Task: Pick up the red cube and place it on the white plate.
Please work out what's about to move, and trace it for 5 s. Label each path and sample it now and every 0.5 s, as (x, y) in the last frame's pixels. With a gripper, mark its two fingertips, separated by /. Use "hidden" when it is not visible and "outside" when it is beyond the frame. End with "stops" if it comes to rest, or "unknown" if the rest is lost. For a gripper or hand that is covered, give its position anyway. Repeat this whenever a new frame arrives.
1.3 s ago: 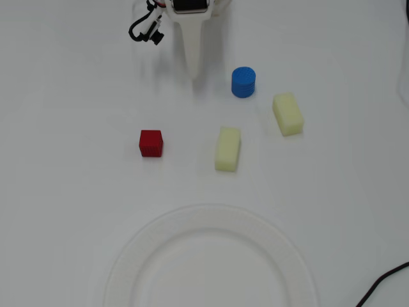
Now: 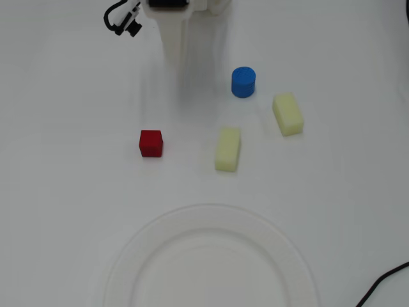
red cube: (151, 143) (151, 143) (151, 143) (148, 145) (162, 117) (187, 112) (240, 181) (219, 231) (230, 251) (232, 255) (232, 255)
gripper: (175, 62)/(175, 64) (162, 97)/(158, 147) (151, 123)/(150, 169) (143, 136)/(142, 158) (134, 123)/(133, 125) (187, 97)/(187, 96) (239, 183)/(239, 184) (224, 227)/(224, 229) (218, 206)/(217, 238) (210, 124)/(205, 188) (202, 34)/(194, 82)

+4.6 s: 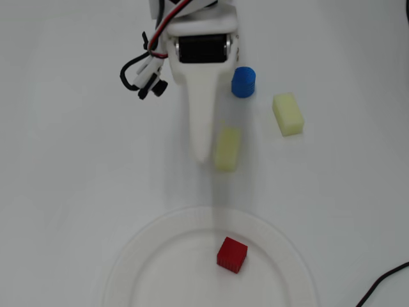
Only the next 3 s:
gripper: (209, 105)/(203, 169) (200, 19)/(193, 65) outside/(185, 28) (187, 42)/(184, 59) (193, 61)/(193, 61) (193, 61)/(193, 62) (194, 62)/(193, 65)

